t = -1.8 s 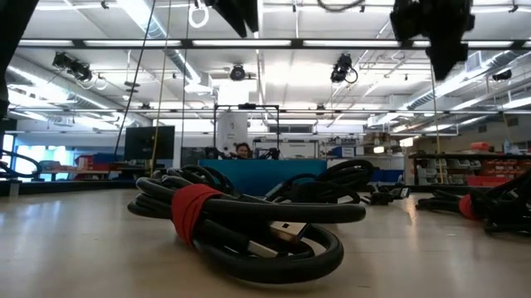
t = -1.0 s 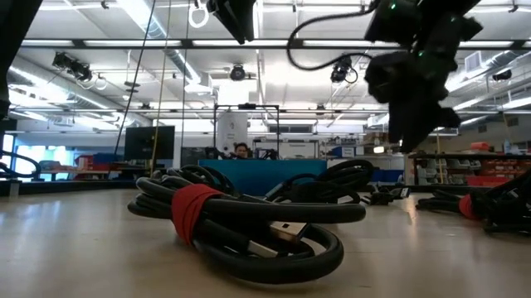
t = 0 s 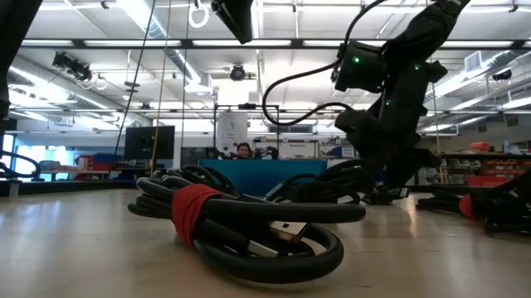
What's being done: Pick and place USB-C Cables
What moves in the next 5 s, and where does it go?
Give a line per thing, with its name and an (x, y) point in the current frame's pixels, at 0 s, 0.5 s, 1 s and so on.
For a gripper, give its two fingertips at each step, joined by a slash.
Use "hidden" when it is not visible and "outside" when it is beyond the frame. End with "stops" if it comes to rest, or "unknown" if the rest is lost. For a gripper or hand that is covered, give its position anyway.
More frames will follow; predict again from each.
small black coiled cable: (386, 195) (387, 188) (322, 52) (309, 84) (295, 111) (282, 120) (279, 132) (282, 145) (280, 156) hidden hidden
robot's left gripper: (243, 44)/(249, 42) (244, 44)/(249, 42) (244, 44)/(249, 42) (243, 44)/(249, 43) (243, 44)/(249, 42) (244, 44)/(250, 42) (244, 44)/(250, 42) (244, 44)/(250, 42) (244, 44)/(250, 42) (239, 45)/(246, 43) (231, 47)/(243, 44)
robot's right gripper: (367, 198)/(385, 204) (368, 184)/(371, 185) (311, 51)/(312, 53) (311, 93)/(311, 95) (293, 115)/(293, 117) (273, 116)/(272, 117) (278, 135)/(277, 137) (283, 140)/(282, 142) (283, 140)/(281, 145) (280, 71)/(279, 77) (309, 11)/(308, 18)

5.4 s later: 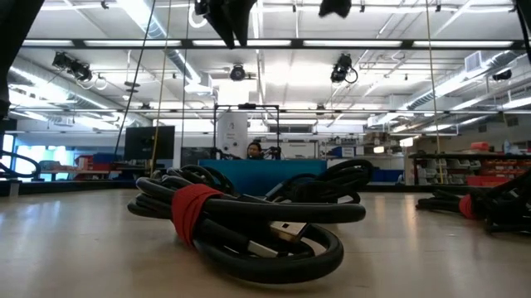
blue plastic bin: (262, 177) (262, 177) (262, 177) (262, 177) (262, 177) (262, 177) (262, 177) (262, 177) (277, 178) (291, 179) (297, 179)
robot's left gripper: (232, 49)/(243, 47) (232, 49)/(242, 48) (232, 46)/(238, 49) (195, 7)/(204, 7) outside stops
robot's right gripper: (321, 12)/(320, 18) (311, 97)/(311, 97) (310, 111)/(310, 111) (312, 94)/(312, 94) (302, 100)/(302, 100) (309, 133)/(309, 133) (301, 153)/(301, 153) (300, 158)/(300, 159) (318, 170)/(318, 170) (357, 175)/(357, 175) (333, 124)/(333, 124)

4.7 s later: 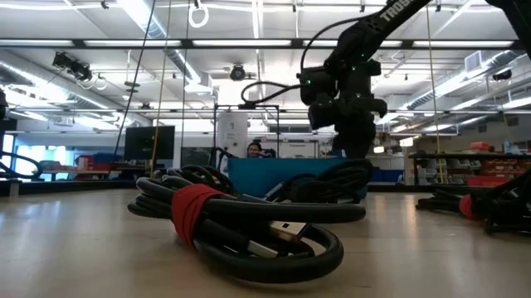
loosely looped black cable: (196, 183) (196, 183) (196, 183) (196, 183) (196, 183) (196, 183) (198, 184) (200, 184) (206, 108) (217, 98) (230, 110)
robot's left gripper: outside outside (199, 26)/(212, 22) (151, 108)/(174, 109) (160, 142)/(189, 137) (164, 174)/(194, 166) (187, 200)/(213, 187) (205, 191)/(206, 190) (231, 112)/(231, 112) (241, 56)/(241, 55) (244, 88)/(244, 88)
robot's right gripper: (354, 173)/(354, 173) (328, 66)/(328, 66) outside outside outside outside outside outside outside outside outside

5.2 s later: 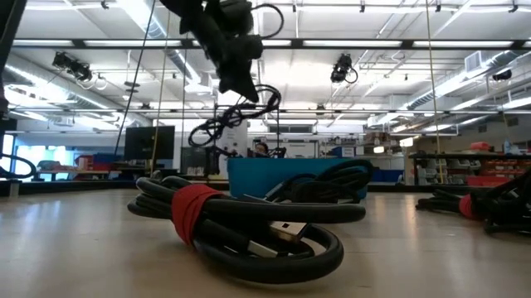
loosely looped black cable: (236, 116) (257, 91) (248, 81) (247, 79) (248, 79) (248, 78) (248, 78) (251, 85) (266, 112) (280, 137) (282, 143)
robot's left gripper: (258, 100)/(258, 100) (275, 75)/(275, 75) (267, 62)/(267, 61) (269, 61)/(269, 61) (269, 61)/(269, 61) (269, 61)/(269, 61) (269, 61)/(269, 61) (274, 62)/(274, 62) (297, 96)/(297, 96) (300, 124)/(300, 123) (302, 136)/(302, 136)
robot's right gripper: outside outside (388, 47)/(388, 48) (402, 111)/(402, 111) (379, 149)/(379, 149) (363, 162)/(363, 162) (347, 157)/(347, 157) (321, 75)/(321, 75) outside outside outside

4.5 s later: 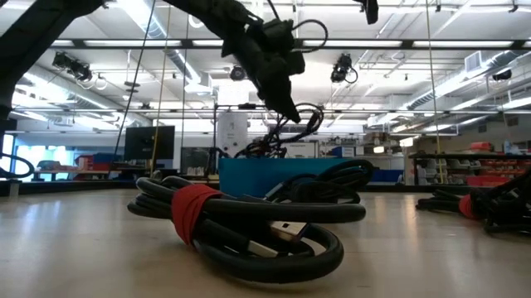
loosely looped black cable: (280, 137) (281, 143) (282, 151) (280, 165) stops
thin black bundled cable: (302, 195) (302, 195) (302, 195) (302, 195) (302, 195) (302, 195) (302, 195) (302, 195) (302, 195) (302, 195) (303, 184)
robot's left gripper: (300, 121)/(300, 121) (303, 136)/(303, 136) (302, 133)/(303, 132) (306, 58)/(308, 53) (234, 69)/(237, 64) (274, 104)/(280, 99) (295, 146)/(307, 135) (285, 165)/(305, 154) (296, 161)/(318, 149) (296, 195)/(320, 186) (300, 209)/(325, 200)
robot's right gripper: outside outside outside outside outside outside outside outside (355, 3)/(355, 7) outside outside

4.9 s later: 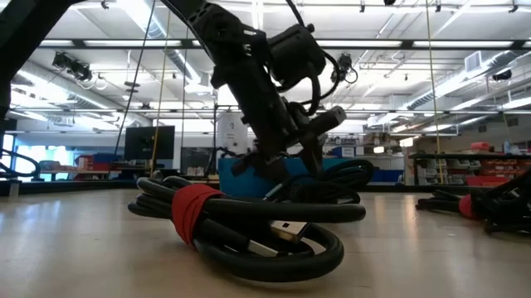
thin black bundled cable: (302, 195) (305, 141) (307, 87) (295, 44) (269, 86) (262, 108) (255, 137) (261, 141) (263, 153) (264, 154) hidden
robot's left gripper: (300, 204)/(324, 196) (310, 208)/(313, 207) (343, 113)/(344, 111) (292, 50)/(292, 50) (266, 88)/(266, 87) (260, 112)/(260, 111) (253, 141)/(252, 141) (262, 141)/(262, 141) (261, 159)/(261, 159) (262, 159)/(262, 157) (277, 128)/(280, 121)

